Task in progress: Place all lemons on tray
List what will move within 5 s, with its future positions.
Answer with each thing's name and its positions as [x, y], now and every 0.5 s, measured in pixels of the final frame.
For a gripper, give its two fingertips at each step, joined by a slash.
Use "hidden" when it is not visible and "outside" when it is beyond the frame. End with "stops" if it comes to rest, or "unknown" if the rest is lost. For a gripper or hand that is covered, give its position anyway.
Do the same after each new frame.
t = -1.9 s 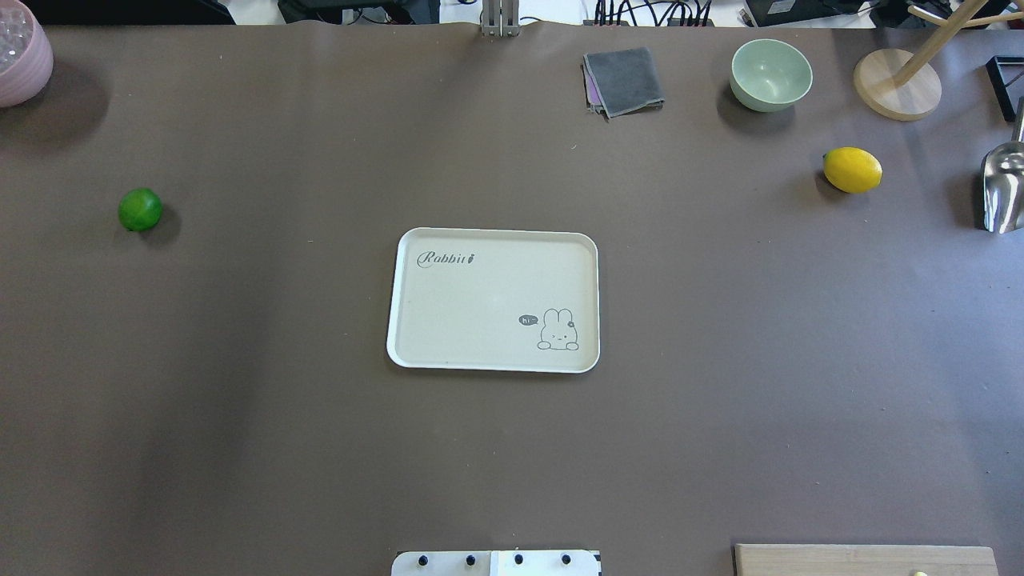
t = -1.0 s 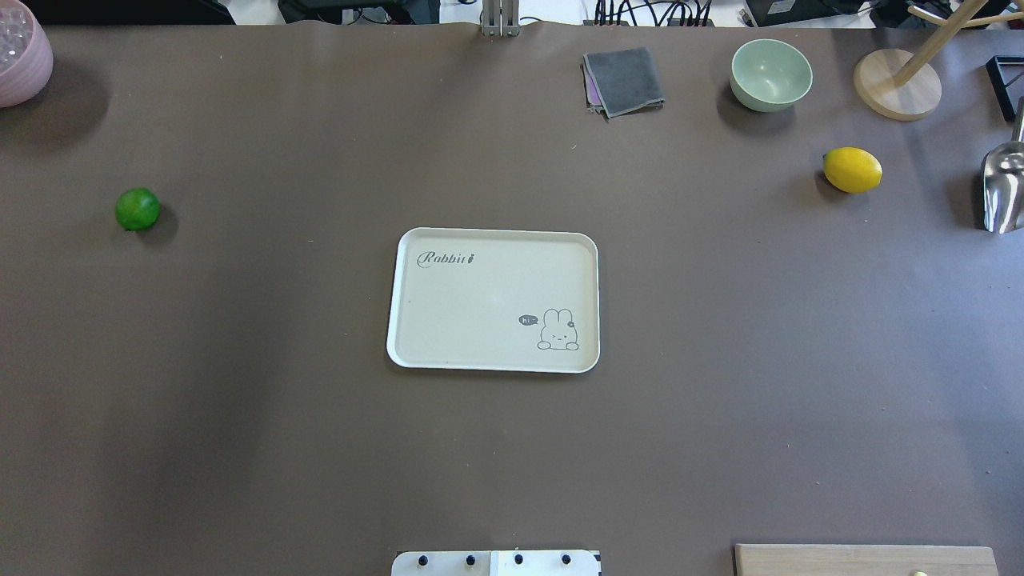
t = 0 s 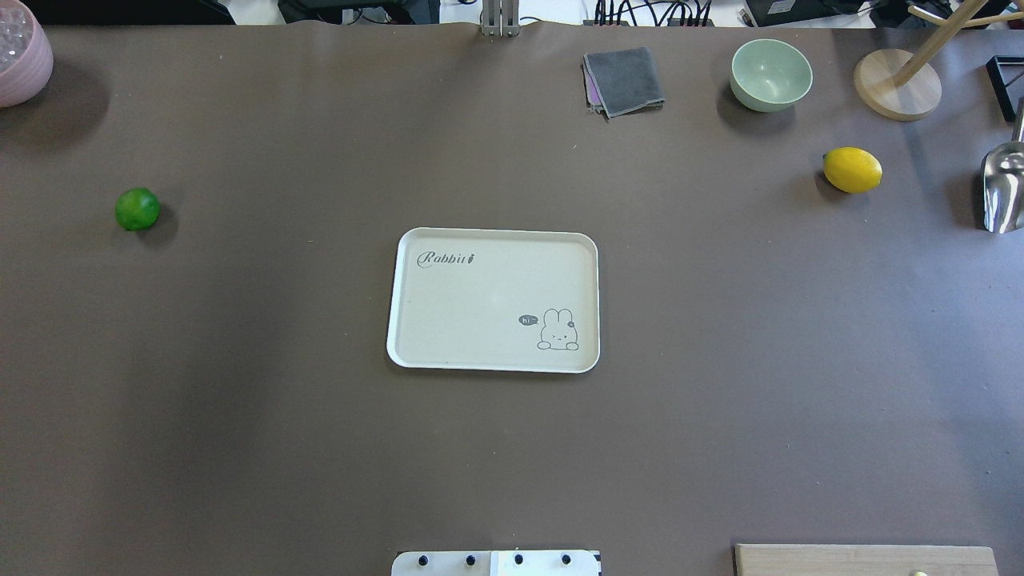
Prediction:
green lime: [138, 210] [138, 210] [138, 210] [138, 210] [138, 210] [139, 210] [141, 210] [150, 201] [200, 189] [313, 197] [419, 237]
robot's left gripper: outside outside outside [43, 151]/[83, 180] [124, 183]/[166, 208] [111, 189]/[155, 213] [105, 199]/[148, 222] [128, 202]/[153, 216] [171, 173]/[195, 184] [306, 199]/[329, 203] [422, 243]/[447, 245]
robot's right gripper: outside outside outside [1004, 227]/outside [995, 228]/outside stops

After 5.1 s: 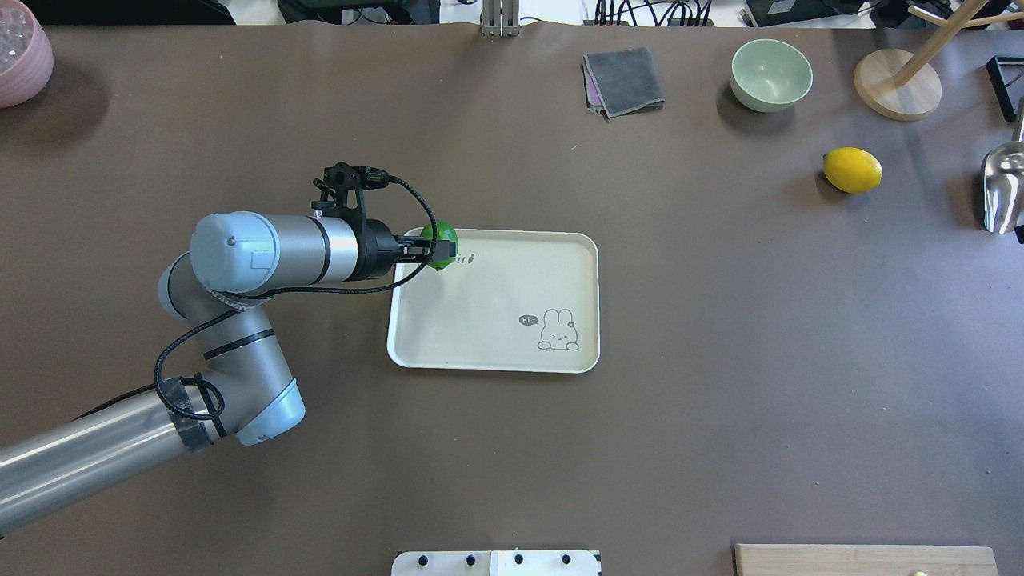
green lime: [438, 245] [453, 259] stops
yellow lemon: [853, 170] [853, 170] [853, 170] [853, 170] [853, 170] [853, 170] [851, 170] [847, 168] [808, 166] [728, 183] [628, 222]
robot's left gripper: [426, 246]/[451, 248] [415, 250]/[461, 254] [349, 224]/[393, 229] [256, 207]/[296, 227] stops
robot's right gripper: [995, 229]/outside [995, 229]/outside [983, 222]/outside [884, 193]/[934, 165] [846, 178]/[882, 135] [833, 184]/[860, 141] [823, 193]/[849, 150] [822, 192]/[845, 157] [782, 174]/[809, 153] [699, 193]/[734, 185] [602, 225]/[640, 227]

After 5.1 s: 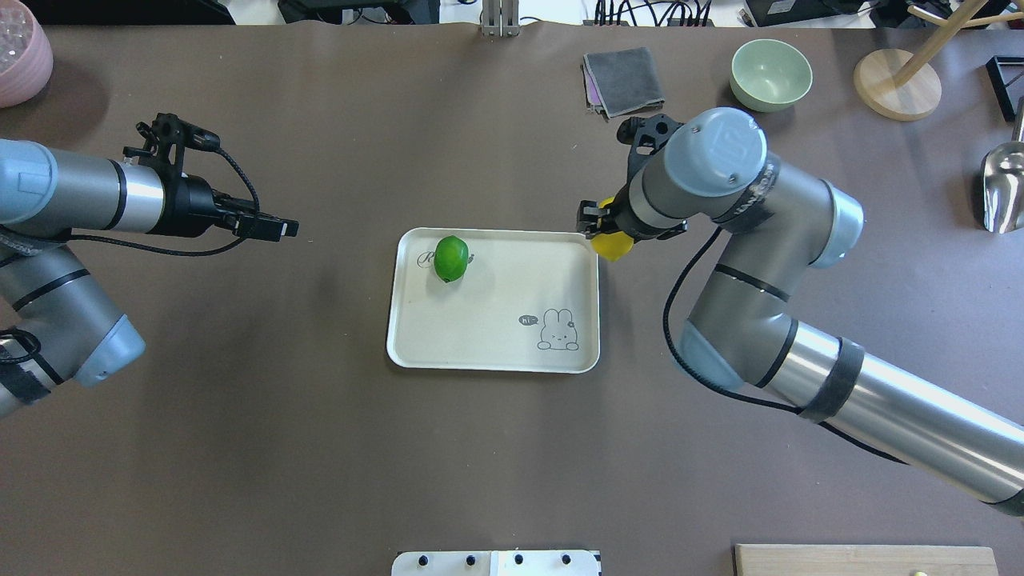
yellow lemon: [610, 229] [552, 281] [549, 293] stops
robot's left gripper: [256, 208]/[296, 228] [258, 209]/[298, 226] [258, 209]/[297, 227] [213, 183]/[251, 199] [54, 113]/[91, 139] outside outside outside outside outside outside
robot's right gripper: [584, 233]/[623, 235] [522, 286]/[562, 290] [540, 243]/[599, 245] [720, 195]/[775, 184] [1021, 226]/outside outside outside outside outside stops

